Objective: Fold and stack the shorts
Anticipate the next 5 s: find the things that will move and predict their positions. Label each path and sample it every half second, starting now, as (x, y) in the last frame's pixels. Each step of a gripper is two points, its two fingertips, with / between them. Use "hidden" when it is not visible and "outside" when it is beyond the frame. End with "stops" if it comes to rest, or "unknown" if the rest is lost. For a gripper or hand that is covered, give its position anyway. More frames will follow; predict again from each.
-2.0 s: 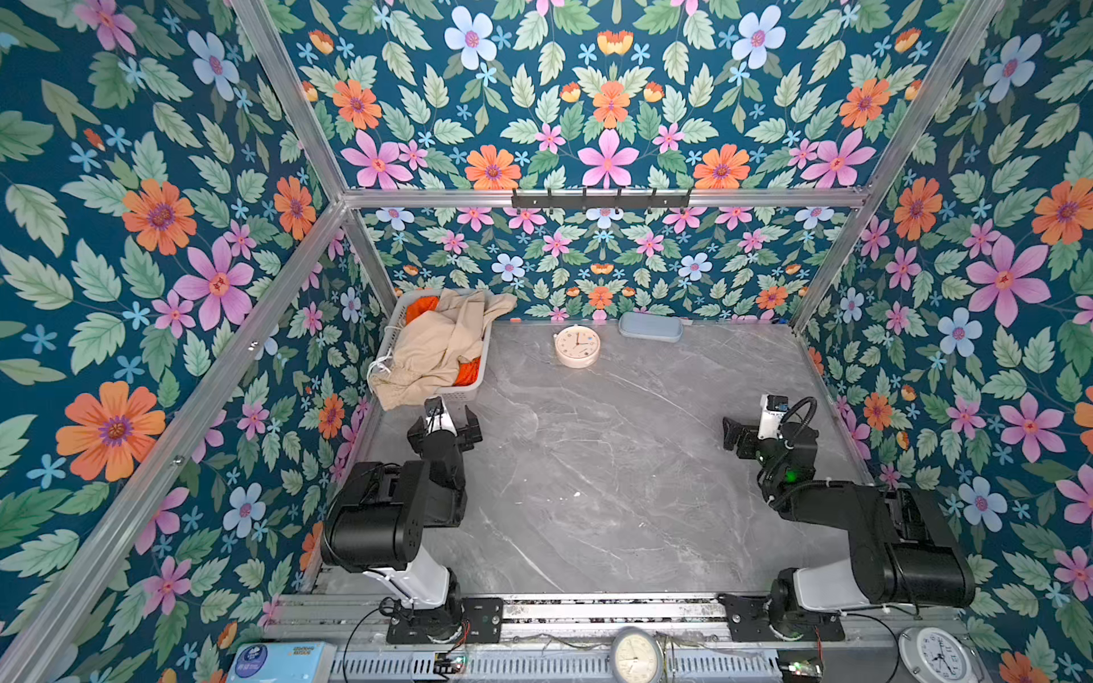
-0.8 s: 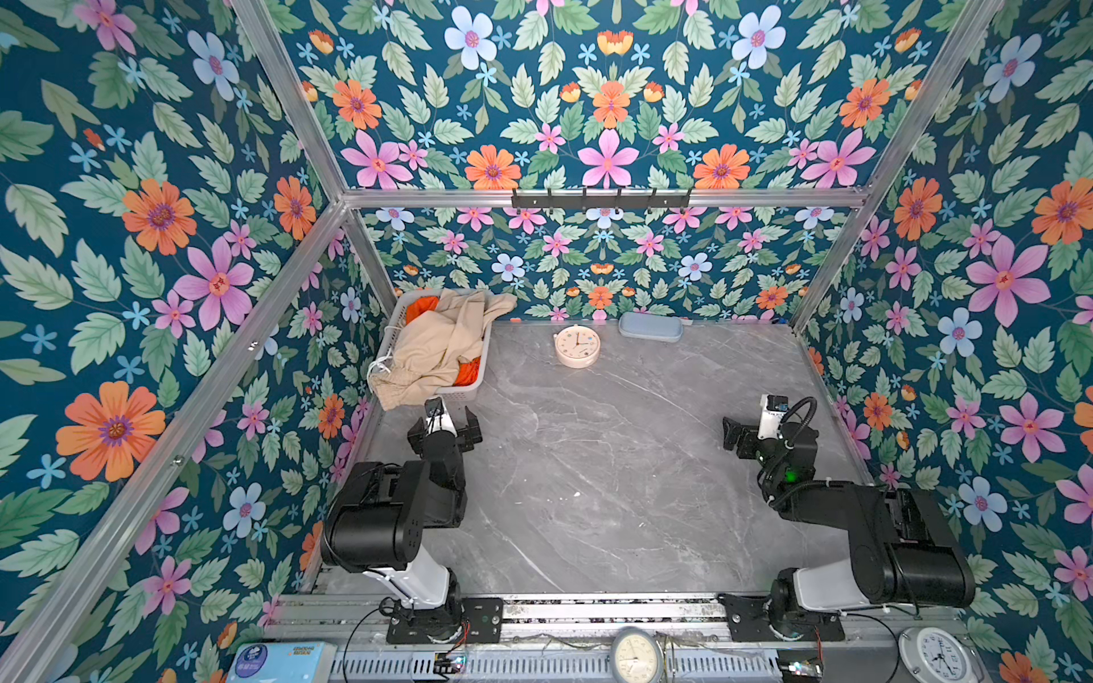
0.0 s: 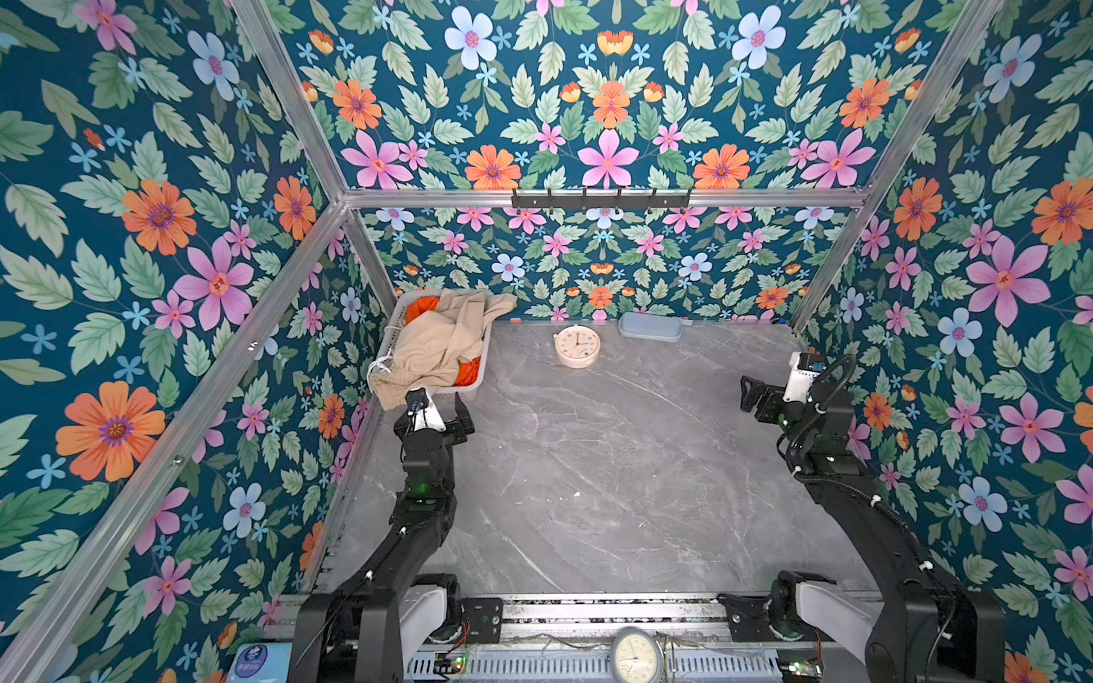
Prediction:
beige drawstring shorts: (435, 347) (435, 347) (435, 347) (436, 346) (437, 345) (445, 303) (532, 333) (593, 395) stops
robot's left gripper: (412, 405)/(453, 395) (418, 344)/(458, 335) (435, 321)/(471, 315) (405, 334)/(447, 331) (420, 339)/(430, 337) (428, 254)/(429, 254) (551, 259)/(552, 259) (538, 336)/(574, 340) (524, 406)/(553, 407) (521, 426)/(544, 420) (523, 425)/(543, 419)
robot's right gripper: (744, 377)/(785, 385) (698, 386)/(728, 396) (656, 396)/(685, 401) (652, 398)/(682, 402) (650, 394)/(680, 398) (651, 375)/(679, 381) (670, 365)/(702, 374) (678, 403)/(711, 417) (604, 432)/(638, 429) (582, 449)/(608, 438) (595, 441)/(603, 437)

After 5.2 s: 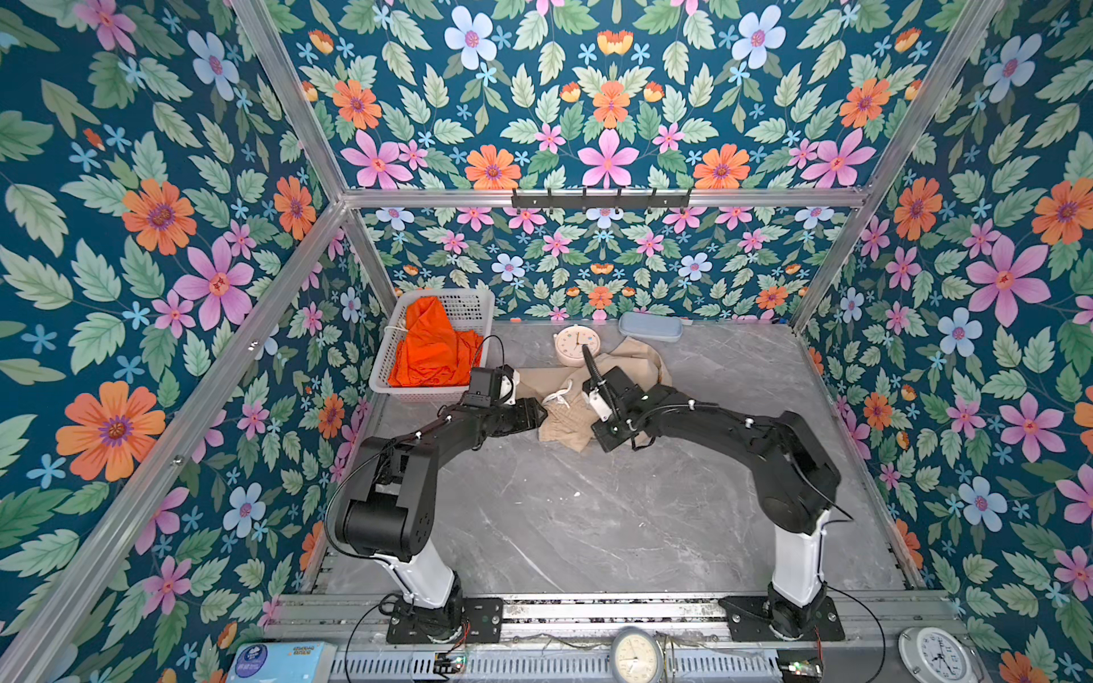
beige drawstring shorts: (594, 394) (591, 392) (589, 391) (597, 380) (594, 353) (581, 365) (591, 407) (593, 421) (593, 424) (600, 427) (612, 424)
robot's left gripper: (525, 419)/(547, 413) (556, 415)/(576, 426) (577, 419)/(596, 439) (588, 390)/(588, 390) (508, 303)/(510, 304) (561, 358)/(562, 360) (622, 444)/(622, 445) (635, 460)/(636, 461) (638, 462)/(639, 463) (645, 466)/(646, 467) (655, 463)/(655, 464)
robot's right gripper: (605, 431)/(605, 431) (644, 391)/(645, 389) (645, 393)/(647, 391) (661, 367)/(662, 366) (643, 284)/(645, 282) (639, 295)/(640, 294) (688, 374)/(705, 378) (692, 423)/(701, 446) (680, 416)/(683, 444) (687, 393)/(688, 415) (697, 368)/(697, 369)

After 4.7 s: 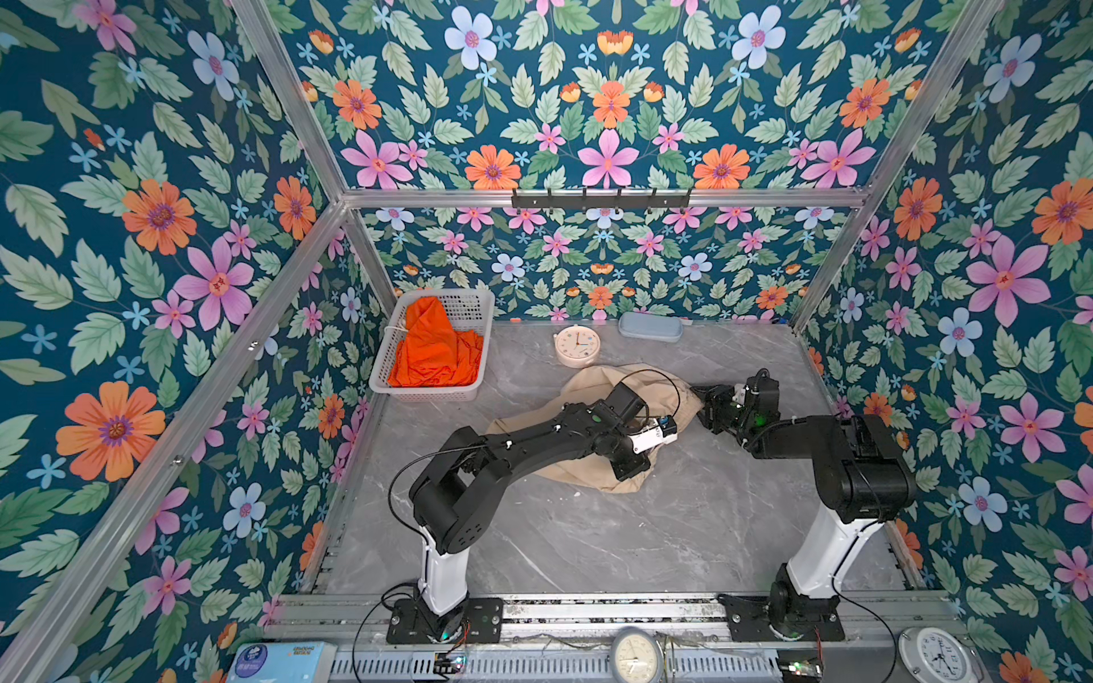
beige drawstring shorts: (605, 429) (617, 422) (646, 429) stops
robot's left gripper: (647, 467)/(648, 469) (663, 450)/(664, 452) (706, 456)/(713, 473) (654, 414)/(673, 434) (611, 406)/(634, 415) (596, 407)/(621, 413) (586, 414)/(611, 418) (563, 423)/(588, 423) (542, 463)/(563, 456) (544, 477)/(562, 472) (555, 474)/(569, 472)
robot's right gripper: (693, 387)/(693, 402) (702, 334)/(702, 335) (711, 349)/(713, 352) (746, 371)/(764, 388) (720, 454)/(733, 478) (714, 463)/(727, 489) (713, 471)/(722, 491) (730, 435)/(732, 439) stops

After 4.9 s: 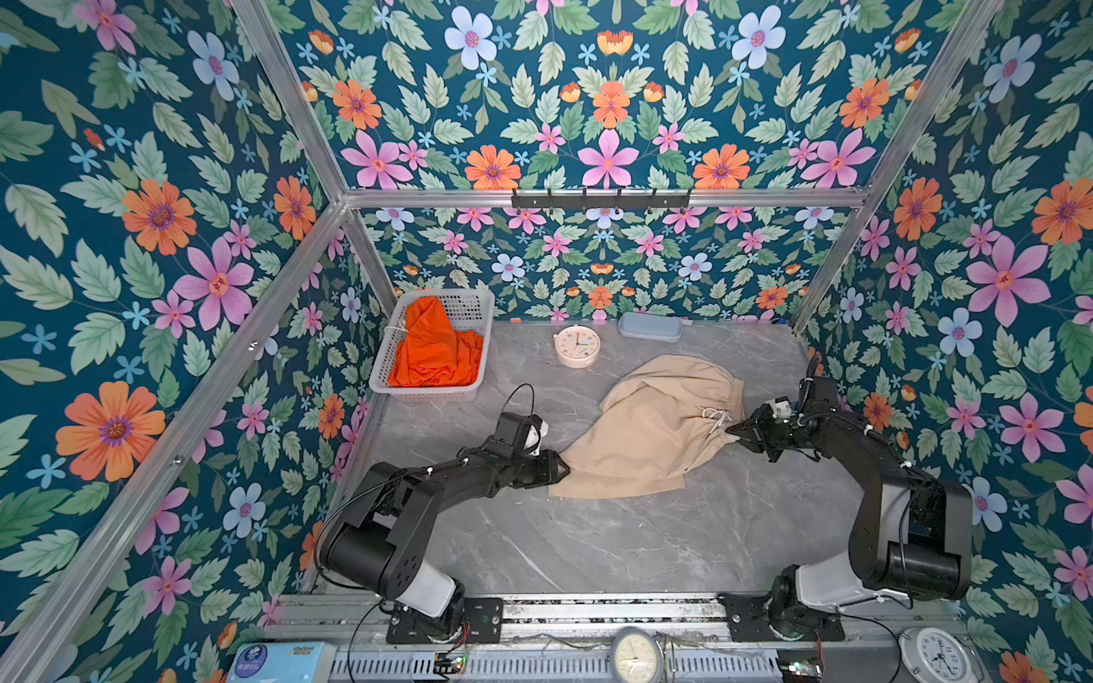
beige drawstring shorts: (654, 429) (654, 429) (654, 429) (655, 429) (656, 424) (639, 398) (661, 355) (645, 382) (630, 370) (623, 334) (630, 373)
robot's left gripper: (553, 475)/(568, 472) (557, 486)/(569, 484) (564, 474)/(577, 471) (567, 466)/(578, 463) (565, 456)/(566, 456) (530, 389)/(531, 389) (467, 321)/(468, 322) (418, 284)/(419, 284) (482, 265)/(483, 265) (474, 238)/(475, 238) (487, 411)/(487, 411)
robot's right gripper: (727, 430)/(729, 434) (727, 430)/(728, 434) (725, 431)/(727, 434) (725, 433)/(726, 436) (727, 427)/(728, 429) (752, 347)/(752, 349) (782, 301)/(783, 303) (799, 303)/(799, 304) (728, 273)/(728, 275) (747, 251)/(748, 252) (721, 423)/(722, 424)

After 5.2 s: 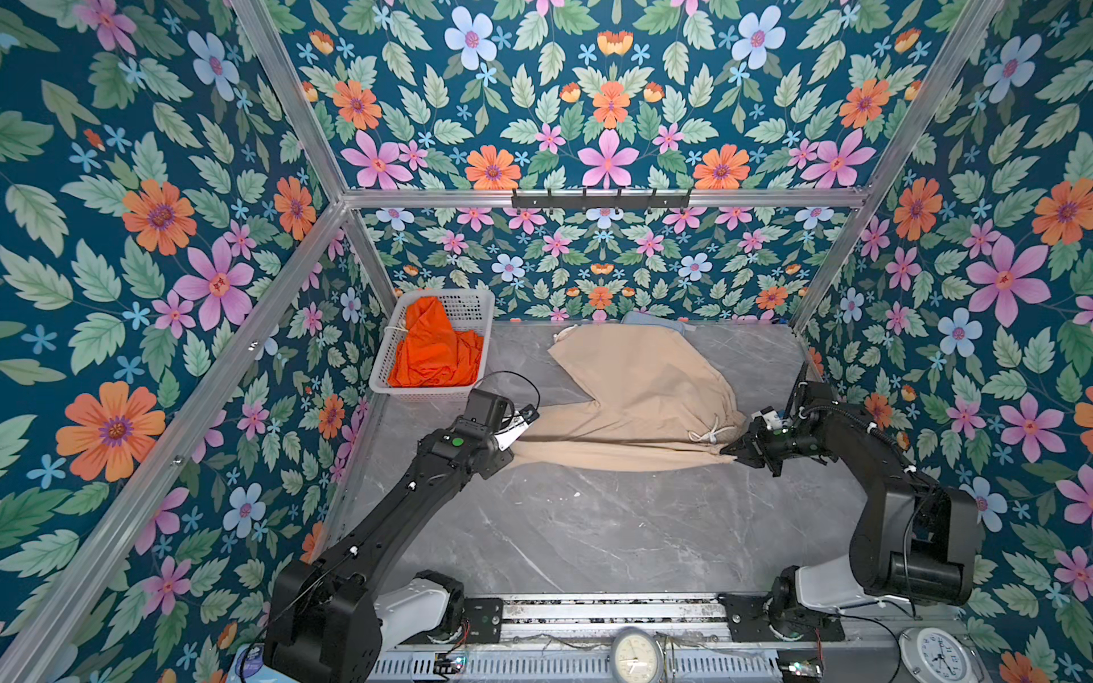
beige drawstring shorts: (635, 401) (634, 425) (634, 430) (634, 430) (634, 431) (633, 432) (632, 433) (630, 434) (630, 434) (630, 436) (625, 446)
robot's left gripper: (492, 444)/(493, 444) (501, 450)/(520, 474) (521, 428)/(544, 443) (539, 444)/(561, 443) (542, 453)/(563, 450) (532, 432)/(553, 427) (524, 438)/(542, 430) (518, 415)/(535, 408) (529, 418)/(545, 412) (531, 430)/(547, 424) (516, 455)/(533, 449)
robot's right gripper: (721, 452)/(722, 454) (742, 449)/(758, 465) (700, 431)/(717, 443) (674, 472)/(688, 485) (710, 482)/(726, 496) (670, 465)/(686, 474) (668, 500)/(685, 510) (694, 481)/(711, 493) (656, 468)/(672, 476) (663, 489)/(679, 499) (674, 506)/(691, 517)

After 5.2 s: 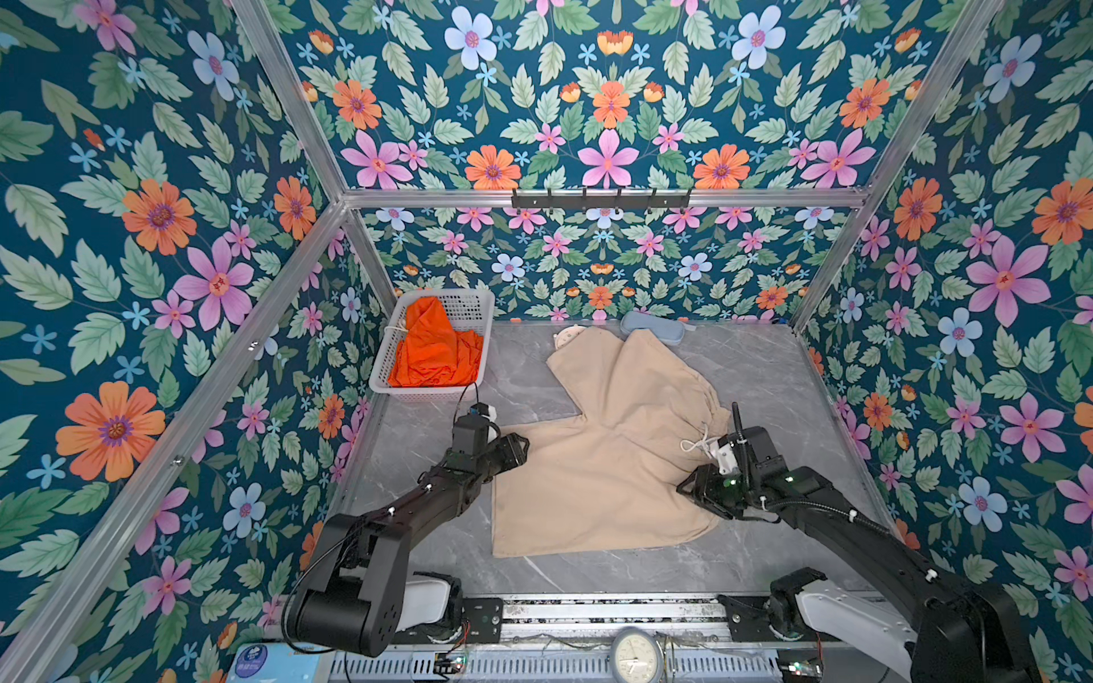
beige drawstring shorts: (622, 452) (622, 452) (613, 461) (612, 463) stops
robot's left gripper: (509, 448)/(528, 442) (538, 439)/(555, 434) (520, 460)/(539, 454) (537, 397)/(555, 393) (562, 370)/(577, 366) (545, 392)/(561, 388) (520, 412)/(536, 407) (528, 399)/(546, 393) (569, 375)/(585, 372) (539, 375)/(554, 370) (536, 366)/(552, 360)
robot's right gripper: (677, 488)/(694, 499) (680, 456)/(696, 467) (683, 492)/(699, 504) (683, 422)/(699, 432) (666, 404)/(681, 413) (680, 416)/(693, 427) (685, 423)/(699, 434) (682, 403)/(697, 413) (672, 405)/(686, 415) (677, 403)/(691, 414) (675, 383)/(689, 393)

